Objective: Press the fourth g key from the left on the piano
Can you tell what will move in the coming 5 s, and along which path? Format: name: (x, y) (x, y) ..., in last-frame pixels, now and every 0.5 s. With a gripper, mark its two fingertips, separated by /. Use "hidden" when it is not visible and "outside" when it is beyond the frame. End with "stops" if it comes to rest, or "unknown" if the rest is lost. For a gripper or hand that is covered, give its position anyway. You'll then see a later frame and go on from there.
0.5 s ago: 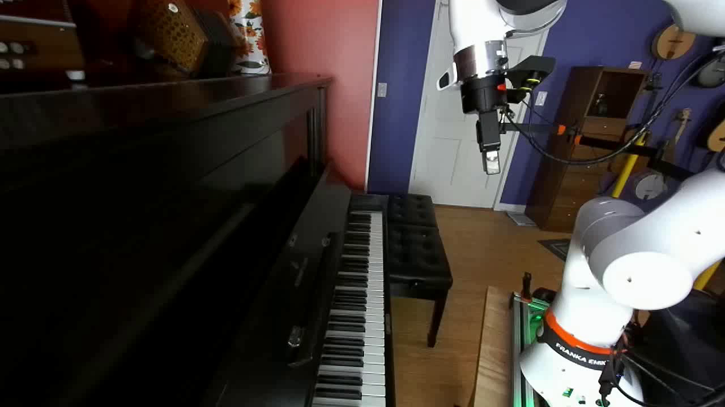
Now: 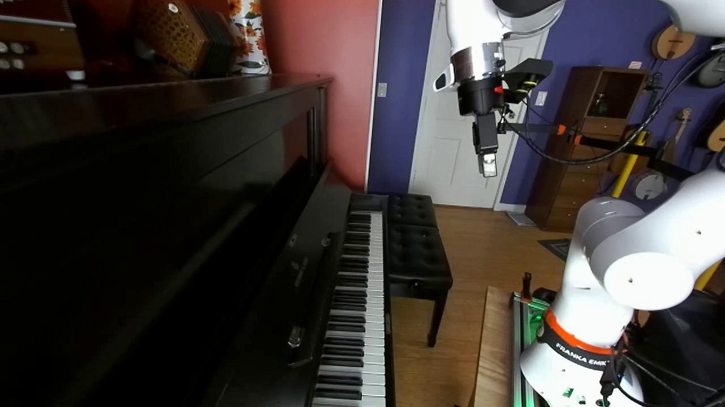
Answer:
gripper: (485, 174)/(489, 177) (424, 212)/(434, 222) (405, 236)/(419, 249) (397, 234)/(406, 250) (388, 262)/(395, 284) (389, 276)/(395, 299) (392, 285)/(397, 306) (386, 300)/(388, 312) (379, 308)/(379, 309) stops

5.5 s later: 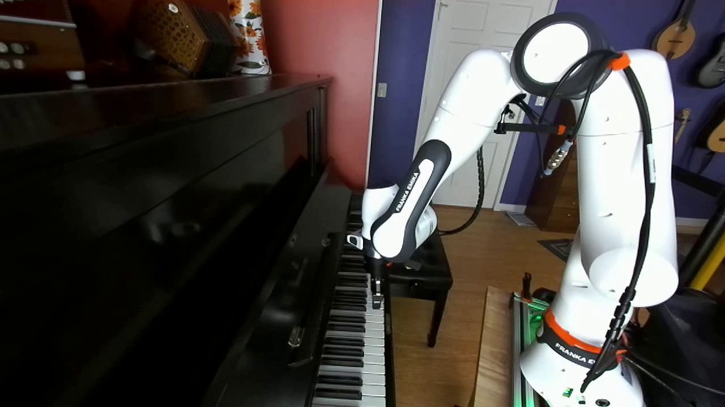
gripper: (375, 309)/(375, 309) (375, 310)/(375, 310) (376, 311)/(376, 311) (376, 311)/(376, 311) (374, 308)/(374, 308) (371, 302)/(371, 302) (368, 288)/(369, 296) (367, 269)/(367, 289) (368, 250)/(367, 271) (366, 226)/(363, 248) (365, 213)/(363, 236)

